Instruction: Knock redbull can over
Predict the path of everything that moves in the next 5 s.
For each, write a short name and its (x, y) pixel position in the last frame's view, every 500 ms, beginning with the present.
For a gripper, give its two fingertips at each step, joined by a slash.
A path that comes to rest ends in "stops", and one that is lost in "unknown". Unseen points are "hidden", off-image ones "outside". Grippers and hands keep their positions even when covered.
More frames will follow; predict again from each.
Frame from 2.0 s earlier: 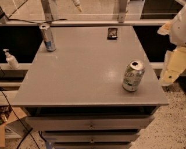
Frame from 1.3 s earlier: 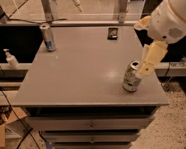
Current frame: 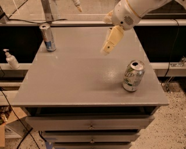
robot gripper: (103, 53)/(103, 20) (92, 50)/(98, 18) (81, 47)/(92, 16) (67, 44)/(78, 15) (56, 43)/(66, 15) (48, 43)/(58, 16) (44, 43)/(52, 17) (43, 44)/(53, 18) (42, 45)/(54, 20) (40, 45)/(52, 20) (38, 44)/(51, 21)

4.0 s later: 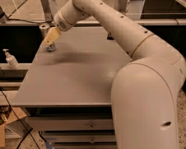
silver and blue Red Bull can: (48, 38) (48, 38) (48, 38) (48, 38) (47, 38) (51, 38) (60, 38) (70, 38) (74, 38) stops
robot gripper: (42, 45)/(54, 20) (40, 45)/(52, 20) (38, 44)/(51, 21) (39, 42)/(48, 25) (40, 39)/(46, 29) (44, 38)/(48, 31) (54, 38)/(57, 31) (64, 38)/(68, 32) (68, 39)/(71, 33) stops

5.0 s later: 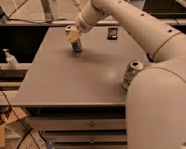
robot gripper: (68, 40)/(71, 33) (68, 40)/(71, 33) (68, 40)/(71, 33) (68, 40)/(71, 33) (68, 40)/(71, 33) (68, 40)/(71, 33) (67, 44)/(73, 29) (66, 48)/(74, 24) (64, 50)/(73, 23) (65, 45)/(72, 28) (67, 40)/(70, 33)

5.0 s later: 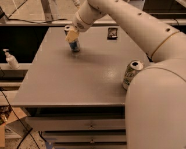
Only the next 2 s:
silver and blue Red Bull can: (72, 38) (79, 40) (85, 41) (90, 42) (92, 42)
robot gripper: (67, 40)/(70, 33) (73, 41)/(75, 34) (79, 43)/(81, 35) (84, 44)/(85, 37) (85, 46)/(87, 38)

